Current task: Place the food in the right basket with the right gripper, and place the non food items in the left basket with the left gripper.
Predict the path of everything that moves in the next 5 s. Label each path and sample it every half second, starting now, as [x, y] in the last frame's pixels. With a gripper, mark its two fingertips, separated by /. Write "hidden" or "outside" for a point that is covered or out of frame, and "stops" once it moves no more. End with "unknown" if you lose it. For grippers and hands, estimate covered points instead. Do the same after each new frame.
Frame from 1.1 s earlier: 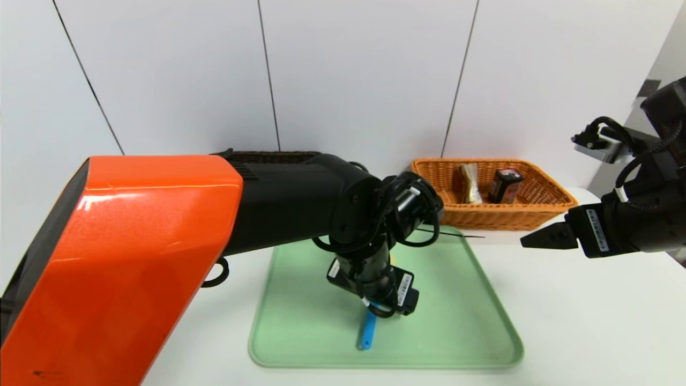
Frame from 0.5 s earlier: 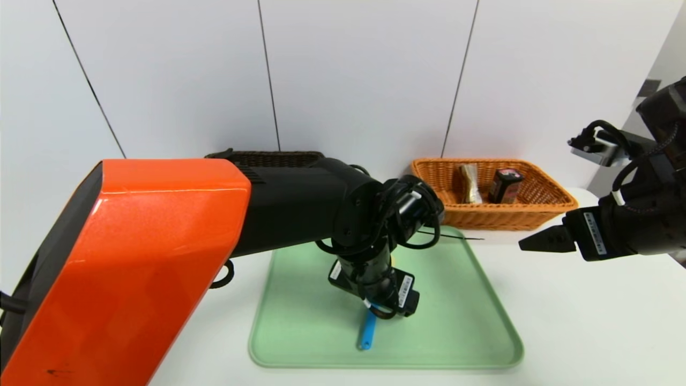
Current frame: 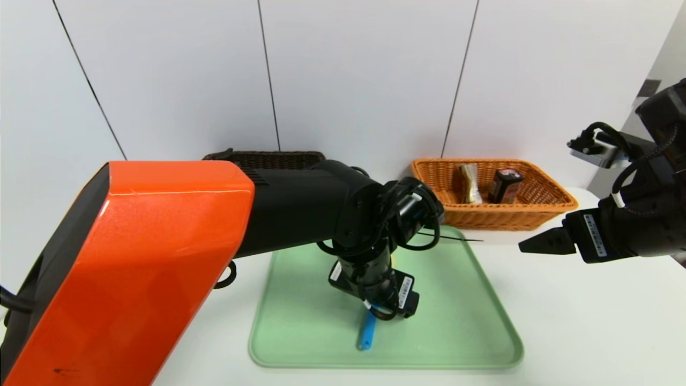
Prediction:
wooden spoon with blue handle: [378, 301] [378, 301] [377, 301] [364, 280] [332, 221] [301, 161] [282, 144] [283, 160] [285, 171] [286, 177] [286, 179]
robot's left gripper: [351, 286]/[405, 310] [353, 289]/[401, 309] [374, 299]/[377, 301] [376, 296]/[379, 297] [370, 224]/[373, 224] [305, 138]/[308, 138] [281, 146]/[284, 145] [285, 164]/[287, 164] [284, 172]/[290, 170] [272, 170]/[298, 160] [237, 127]/[284, 119]
robot's right gripper: [530, 250]/[591, 240] [531, 251]/[592, 240] [533, 252]/[595, 241] [532, 257]/[594, 244] [538, 270]/[600, 257] [537, 273]/[599, 260] [538, 275]/[600, 263] [536, 275]/[597, 263] [534, 274]/[595, 262] [538, 278]/[599, 265] [525, 239]/[583, 229]

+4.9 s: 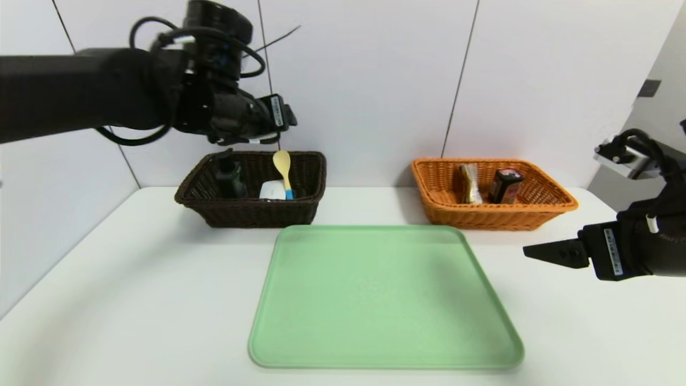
robot's left gripper: [255, 135]/[295, 124] [101, 105]/[175, 99] outside outside outside outside outside stops
robot's right gripper: [537, 260]/[598, 248] [525, 182]/[584, 168] [629, 179]/outside outside outside outside outside outside stops

